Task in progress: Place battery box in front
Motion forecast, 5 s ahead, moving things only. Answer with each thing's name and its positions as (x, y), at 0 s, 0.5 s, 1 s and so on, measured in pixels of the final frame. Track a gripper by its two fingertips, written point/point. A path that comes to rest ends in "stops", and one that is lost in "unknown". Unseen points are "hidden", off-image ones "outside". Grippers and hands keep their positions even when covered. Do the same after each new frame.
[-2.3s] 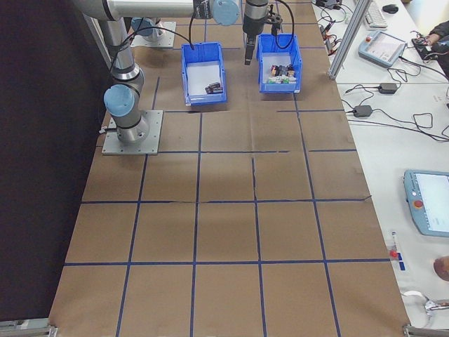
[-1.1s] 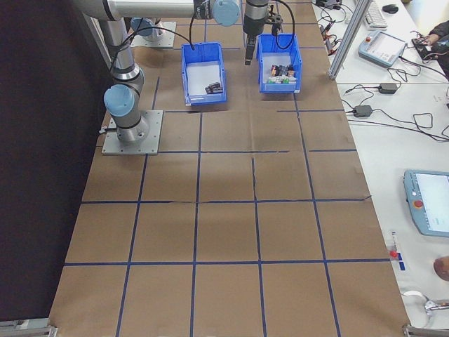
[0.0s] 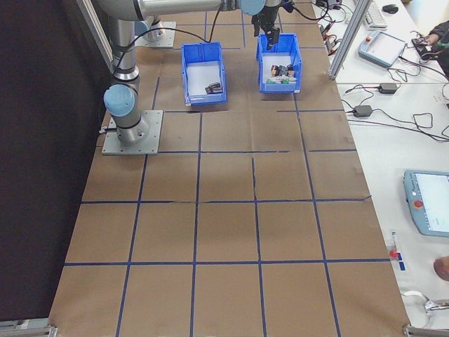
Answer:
blue bin with black batteries: (203, 74) (203, 74) (203, 74) (203, 74) (203, 74) (204, 74) (207, 73) (210, 73) (219, 66) (231, 56) (248, 47)
blue bin with colored buttons: (279, 63) (279, 63) (279, 63) (279, 63) (280, 63) (281, 63) (290, 63) (299, 63) (301, 75) (299, 93) (290, 108)
robot's left gripper: (197, 3)/(213, 10) (183, 32)/(201, 36) (175, 49)/(193, 51) (173, 55)/(190, 56) (175, 60)/(192, 60) (178, 67)/(190, 67) (184, 70)/(187, 70) (190, 73)/(190, 73) (197, 67)/(197, 67) (213, 54)/(213, 54) (228, 43)/(228, 43)
robot's right gripper: (257, 36)/(269, 49) (258, 32)/(275, 37) (252, 39)/(270, 42) (250, 48)/(266, 49) (257, 54)/(263, 54) (262, 53)/(263, 53) (268, 49)/(269, 49) (278, 50)/(278, 50) (285, 59)/(286, 59) (284, 77)/(284, 77) (266, 95)/(267, 95)

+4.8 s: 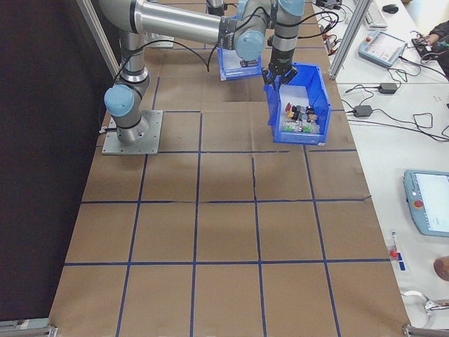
blue bin with black batteries: (239, 50) (260, 44) (268, 52) (275, 62) (281, 70) stops
blue bin with colored buttons: (298, 104) (278, 114) (265, 115) (251, 116) (239, 115) (232, 105) (225, 94) (220, 88) (216, 81) (214, 77) (215, 76)
robot's left gripper: (222, 46)/(222, 46) (241, 44)/(241, 44) (256, 53)/(256, 53) (258, 62)/(267, 62) (255, 62)/(270, 61) (250, 44)/(265, 44) (238, 14)/(253, 17) outside outside stops
robot's right gripper: (274, 91)/(275, 91) (255, 102)/(255, 102) (243, 106)/(243, 106) (228, 105)/(229, 105) (219, 105)/(219, 105) (214, 98)/(215, 98) (206, 84)/(207, 84) (198, 78)/(198, 78) (196, 72)/(197, 72) (197, 66)/(198, 66) (197, 65)/(198, 65)

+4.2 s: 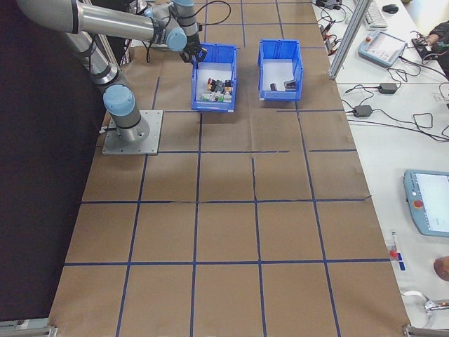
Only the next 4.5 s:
robot's right gripper: (197, 69)/(197, 69) (198, 65)/(198, 65) (197, 66)/(198, 66) (189, 65)/(206, 64) (196, 58)/(213, 56) (214, 51)/(231, 50) (231, 50)/(244, 57) (238, 51)/(243, 65) (246, 52)/(244, 67) (247, 53)/(244, 67)

